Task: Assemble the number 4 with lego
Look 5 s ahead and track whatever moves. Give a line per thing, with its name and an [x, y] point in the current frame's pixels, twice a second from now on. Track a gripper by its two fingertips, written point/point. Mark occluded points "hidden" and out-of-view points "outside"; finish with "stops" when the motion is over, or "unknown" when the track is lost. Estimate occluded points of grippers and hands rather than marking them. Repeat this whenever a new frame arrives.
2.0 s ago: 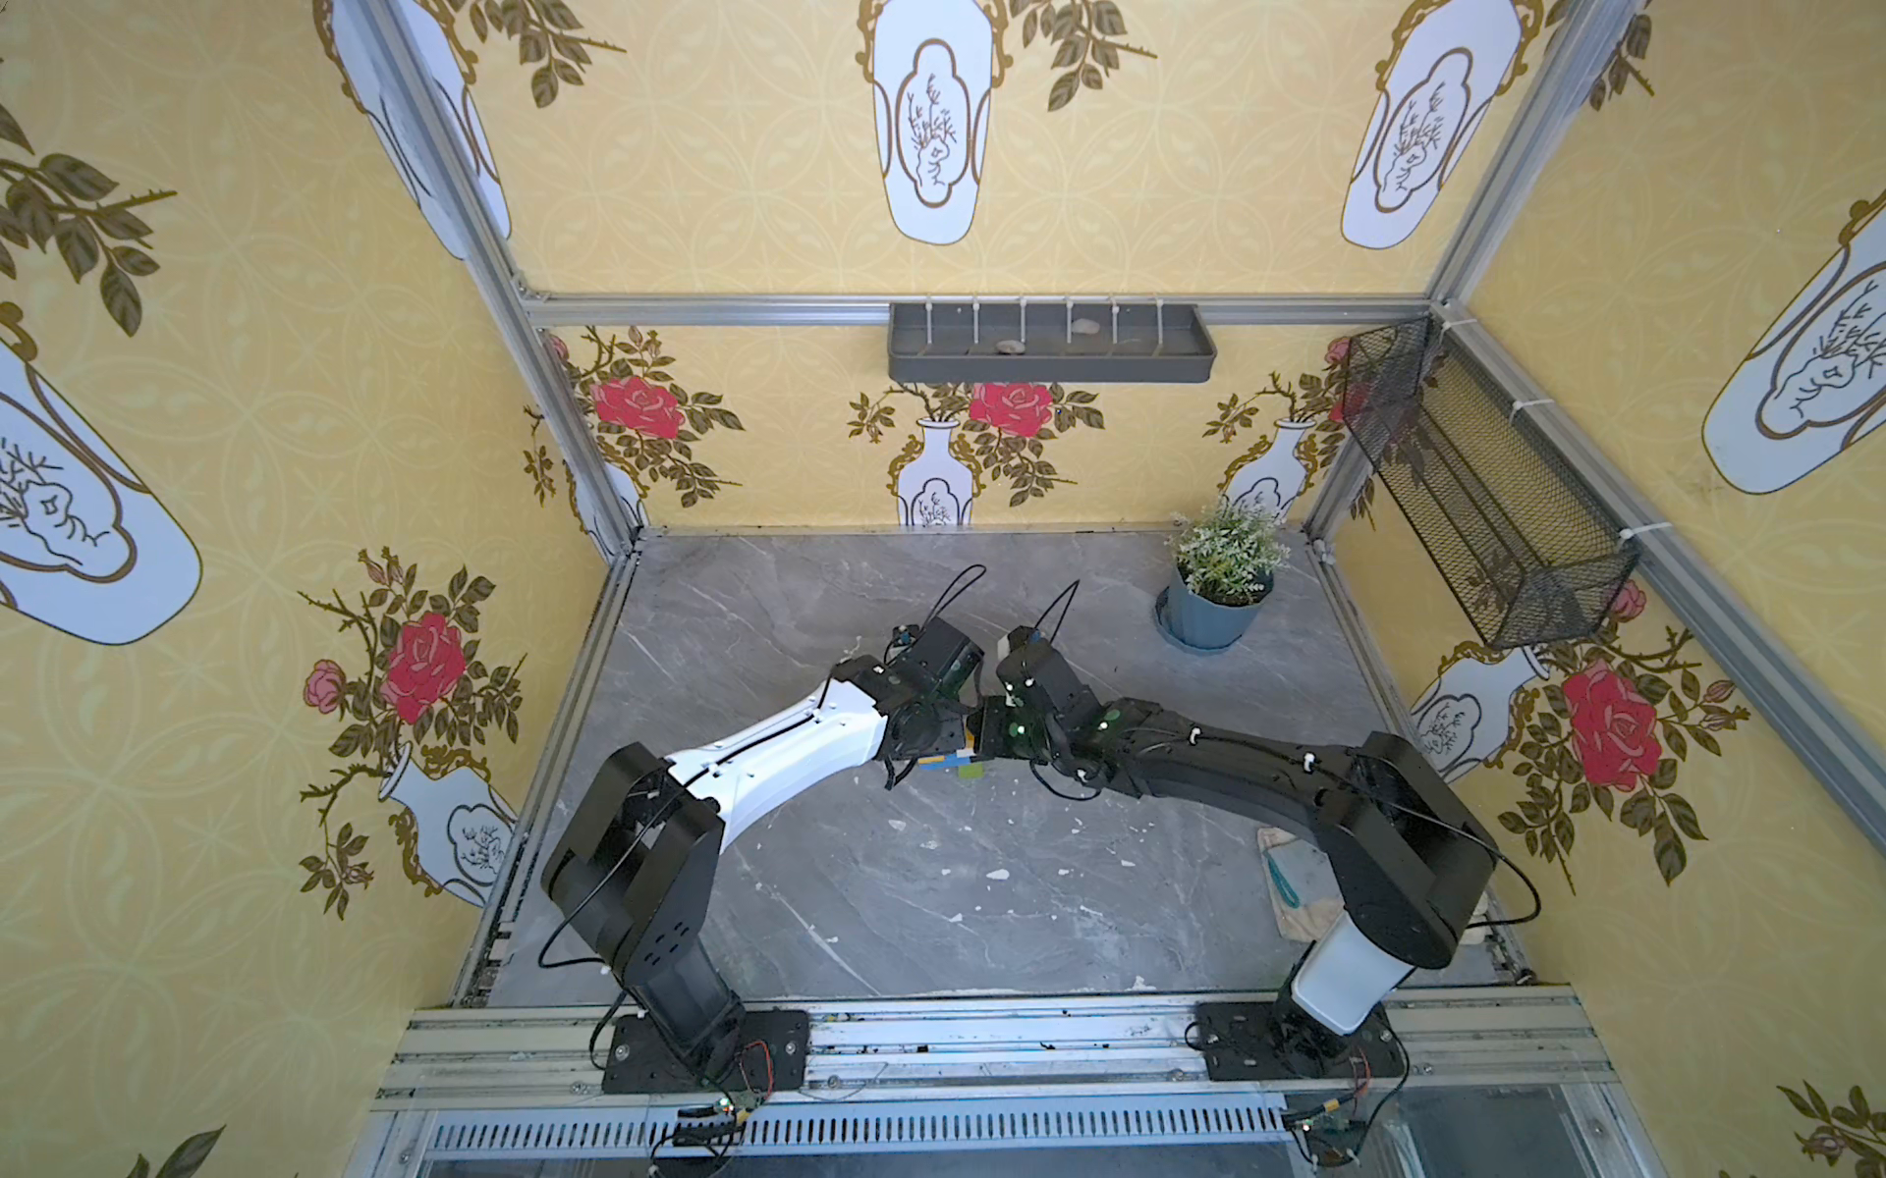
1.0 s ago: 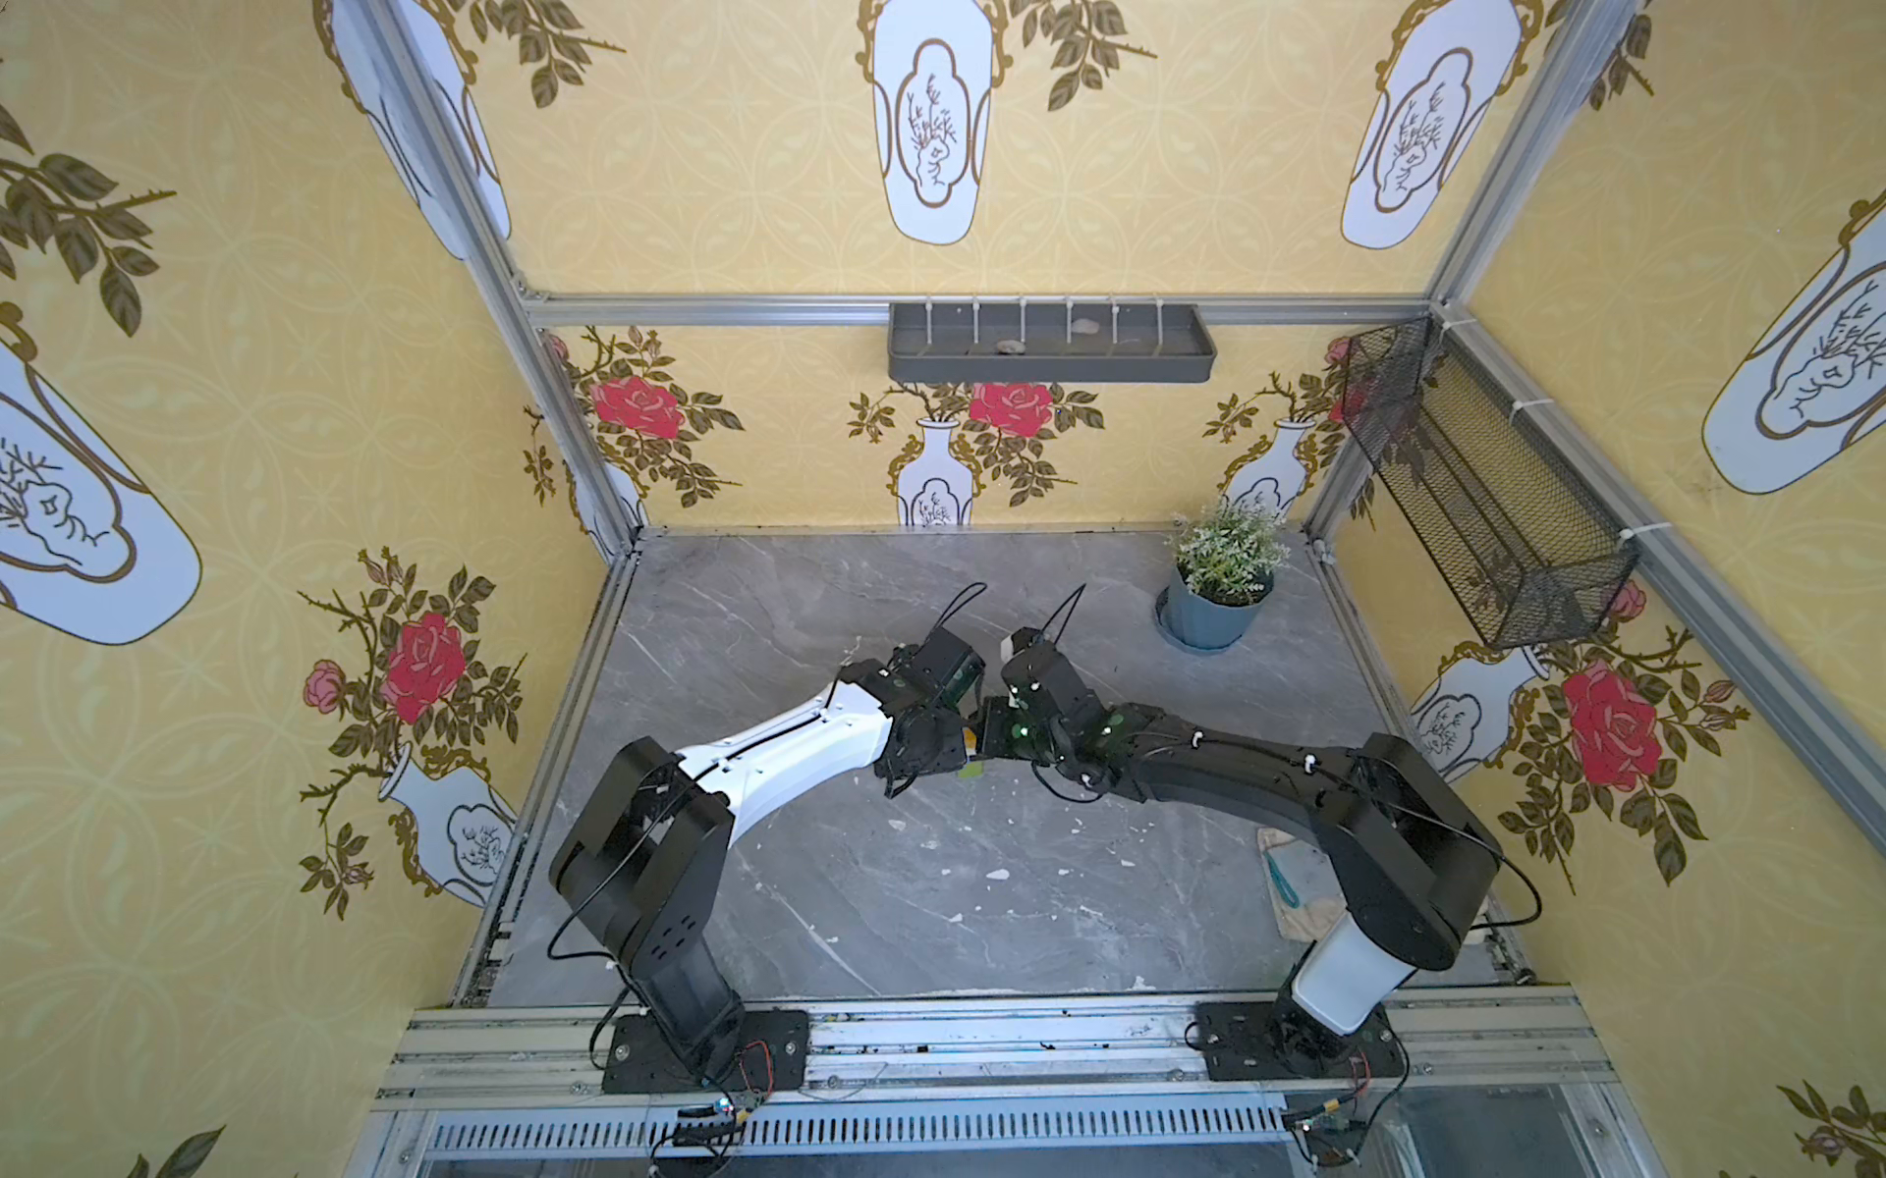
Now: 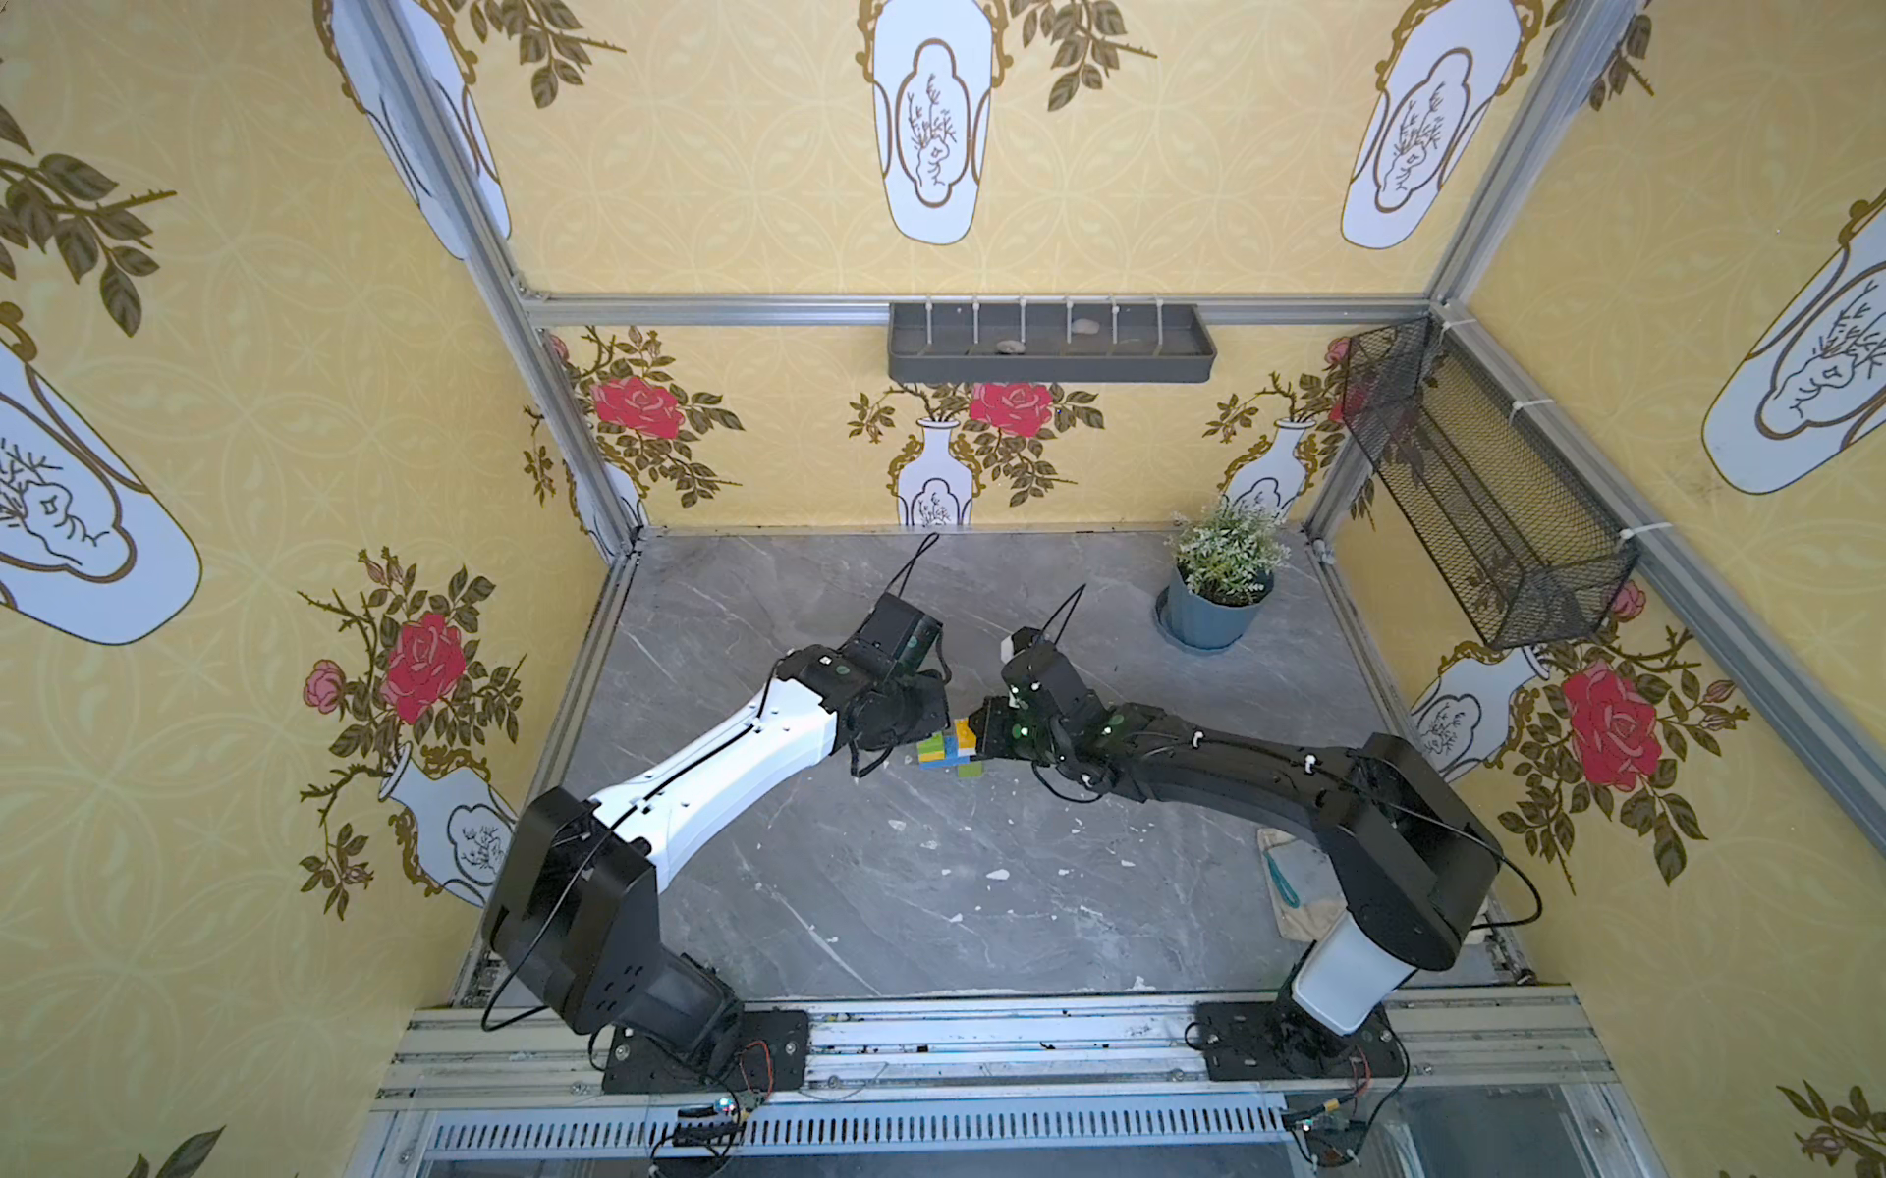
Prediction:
robot's right gripper: [978, 737]/[985, 738] [978, 737]/[985, 738] [978, 738]/[985, 739] [978, 738]/[985, 739] [978, 738]/[985, 739] [977, 737]/[985, 738] [982, 738]/[997, 740] [987, 740]/[1014, 745] [993, 745]/[1032, 751] stops

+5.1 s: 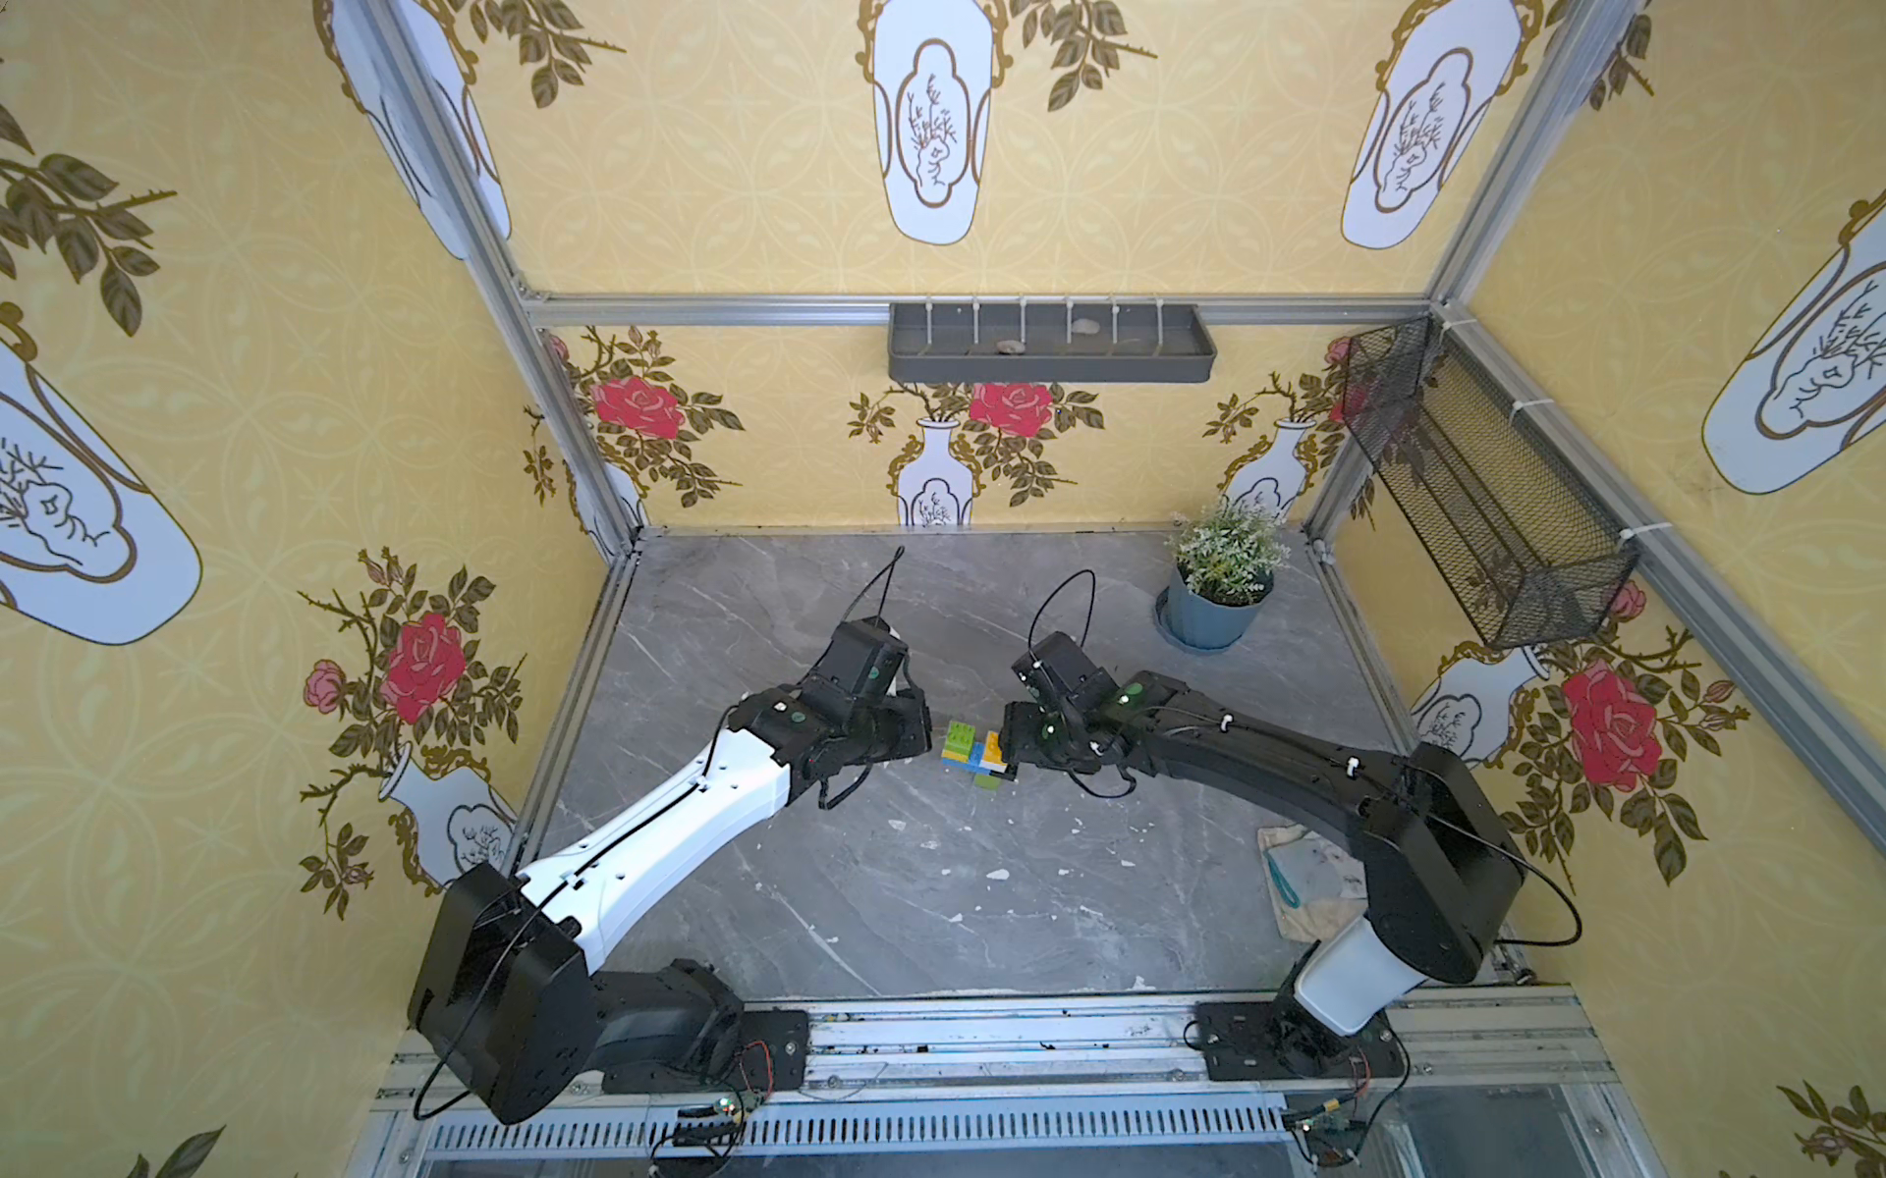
multicolored lego assembly: [978, 757] [973, 755] [971, 755] [975, 757] [974, 756] [956, 753] [936, 750] [929, 746] [934, 742] [939, 736] [942, 718]
lime green lego brick: [958, 736] [952, 738] [950, 739] [953, 739] [949, 739] [926, 738] [902, 738] [899, 739] [902, 734] [907, 725] [912, 710]
robot's left gripper: [916, 726]/[930, 724] [915, 734]/[928, 732] [915, 726]/[928, 724] [914, 729]/[927, 727] [915, 731]/[927, 729] [915, 725]/[927, 723] [891, 724]/[902, 722] [819, 754]/[834, 747] stops
robot's right gripper: [1002, 742]/[1048, 749] [991, 738]/[1033, 742] [991, 740]/[1035, 742] [995, 740]/[1042, 742] [994, 735]/[1033, 736] [992, 717]/[1035, 719] [976, 750]/[1032, 743] [919, 753]/[971, 715] [933, 750]/[977, 720] [947, 732]/[980, 724] [950, 718]/[983, 718]

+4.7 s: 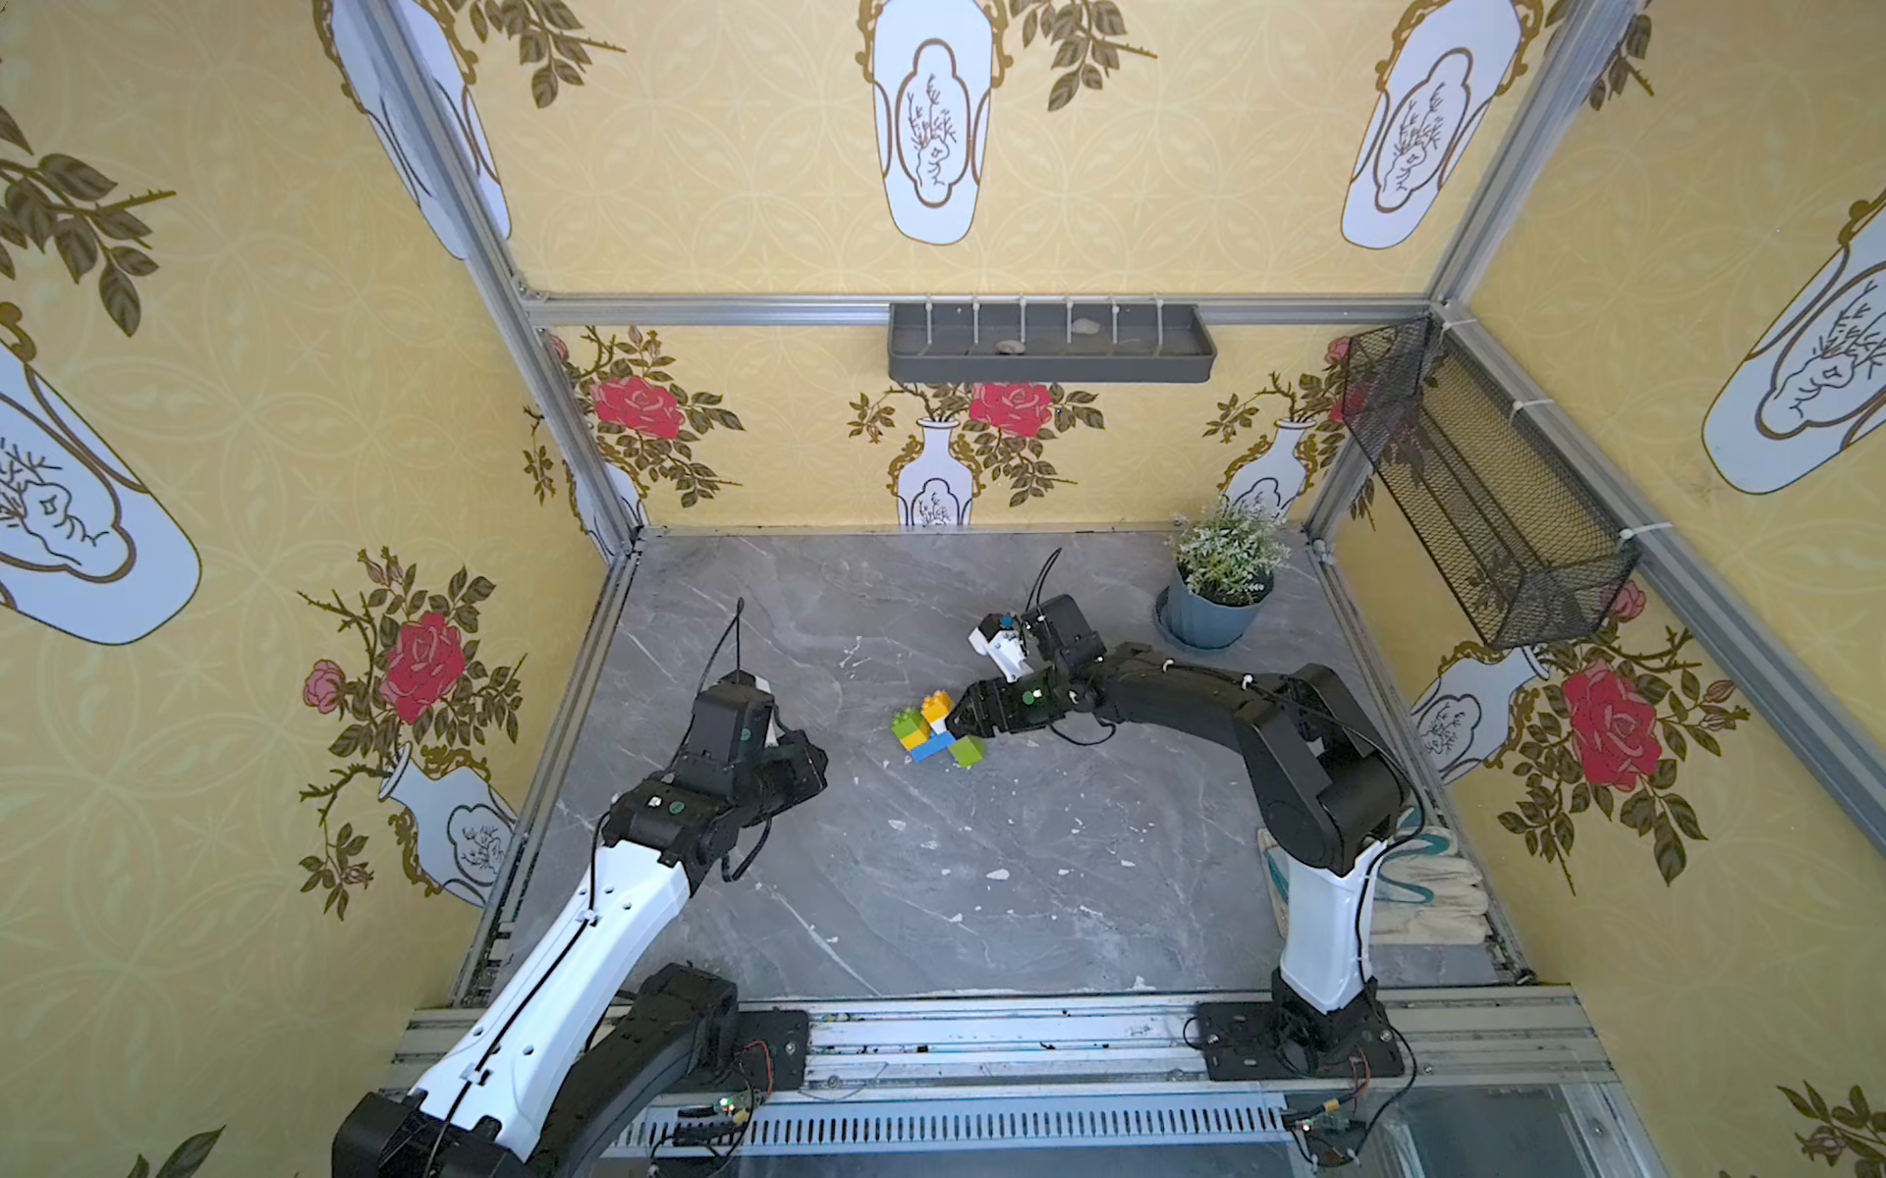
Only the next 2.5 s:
robot's left gripper: [809, 764]/[825, 756] [811, 765]/[826, 757] [728, 647]/[780, 631] [616, 744]/[692, 714] [647, 727]/[725, 709] [653, 720]/[732, 705]
robot's right gripper: [948, 724]/[981, 719] [956, 714]/[995, 714] [1059, 684]/[1135, 688] [1304, 728]/[1375, 782] [1313, 746]/[1379, 794] [1260, 713]/[1330, 739]

